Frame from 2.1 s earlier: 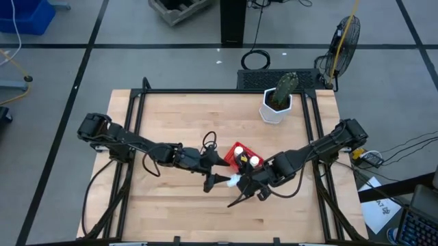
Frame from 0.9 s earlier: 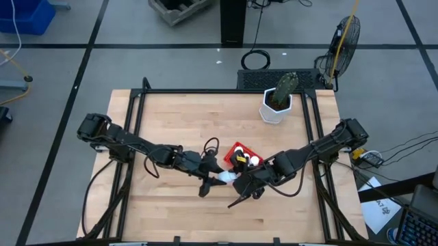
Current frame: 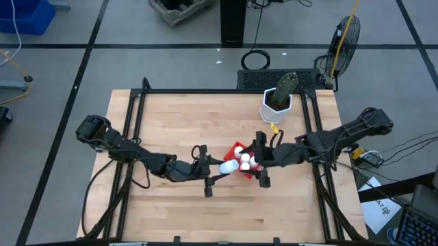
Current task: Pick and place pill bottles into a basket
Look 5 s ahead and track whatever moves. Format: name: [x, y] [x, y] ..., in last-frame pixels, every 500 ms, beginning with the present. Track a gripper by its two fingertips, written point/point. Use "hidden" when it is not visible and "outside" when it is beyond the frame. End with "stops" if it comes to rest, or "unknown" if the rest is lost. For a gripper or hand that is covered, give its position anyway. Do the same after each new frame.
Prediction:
white pill bottle: [229, 167] [229, 166] [230, 165] [235, 163] [239, 157] hidden hidden hidden [237, 161] stops
robot's left gripper: [228, 164]/[230, 173] [229, 161]/[231, 170] [229, 162]/[231, 171] [227, 159]/[229, 174] [222, 157]/[226, 176] [220, 155]/[223, 174] [219, 156]/[223, 174] [219, 157]/[223, 175] [219, 156]/[223, 174] [221, 158]/[224, 176] [227, 157]/[231, 175]
robot's right gripper: [240, 170]/[240, 153] [234, 173]/[232, 156] [232, 171]/[230, 160] [236, 168]/[235, 160] [239, 157]/[240, 151] [237, 160]/[237, 153] [238, 161]/[239, 155] [237, 164]/[237, 157] [234, 167]/[234, 153] [248, 166]/[248, 163] [262, 171]/[262, 171]

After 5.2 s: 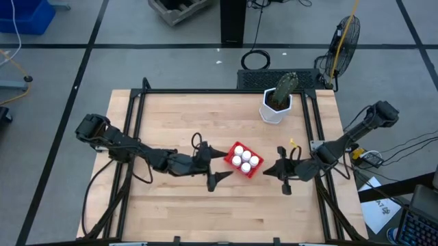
robot's left gripper: [229, 155]/[233, 173] [229, 166]/[229, 170] [214, 165]/[214, 165] [186, 158]/[186, 158] [178, 153]/[178, 153] [170, 148]/[170, 148] [170, 144]/[170, 144] [172, 147]/[172, 147] stops
robot's right gripper: [263, 173]/[263, 173] [267, 173]/[267, 173] [272, 172]/[272, 172] [282, 162]/[282, 162] [287, 152]/[287, 152] [286, 160]/[286, 160] [279, 159]/[279, 159] [273, 150]/[273, 150] stops

